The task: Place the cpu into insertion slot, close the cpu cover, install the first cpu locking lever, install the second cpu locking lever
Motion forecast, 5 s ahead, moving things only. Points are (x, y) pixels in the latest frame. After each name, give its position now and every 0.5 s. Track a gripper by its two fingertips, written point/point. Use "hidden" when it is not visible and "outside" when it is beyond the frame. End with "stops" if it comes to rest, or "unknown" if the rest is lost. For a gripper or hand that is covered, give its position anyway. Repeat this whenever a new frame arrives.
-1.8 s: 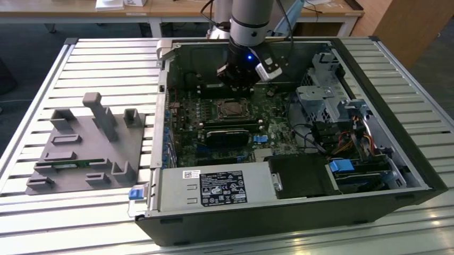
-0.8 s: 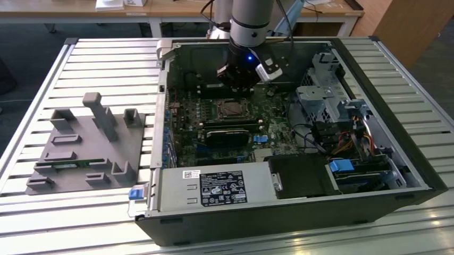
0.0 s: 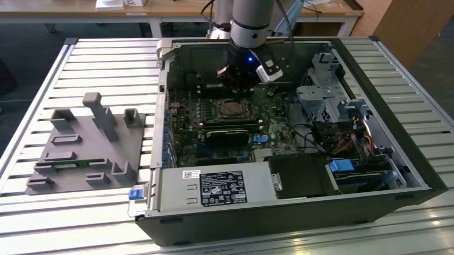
metal cpu locking lever: (226, 96) (226, 97) (226, 97) (226, 96) (226, 96) (226, 96) (227, 97) (227, 100) (228, 103) (228, 105) (228, 108)
gripper: (238, 102)/(237, 102) (238, 103)/(238, 103) (238, 103)/(238, 103) (238, 100)/(238, 100) (239, 97)/(239, 97) (239, 98)/(239, 98) (240, 100)/(240, 100) (240, 104)/(240, 104) (241, 106)/(241, 106) (241, 108)/(241, 108) (242, 114)/(242, 114)

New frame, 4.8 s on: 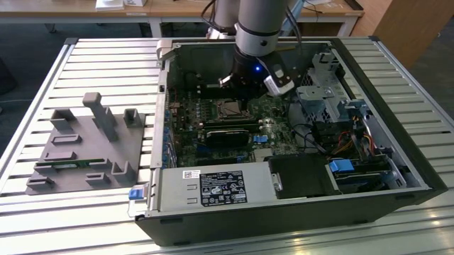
metal cpu locking lever: (228, 107) (228, 109) (228, 110) (226, 110) (224, 110) (223, 111) (223, 111) stops
gripper: (242, 112)/(242, 112) (242, 116)/(242, 116) (240, 117)/(240, 117) (234, 118)/(234, 118) (232, 119)/(232, 119) (232, 120)/(232, 120) (231, 120)/(231, 120) (229, 121)/(228, 121) (226, 122)/(226, 122) stops

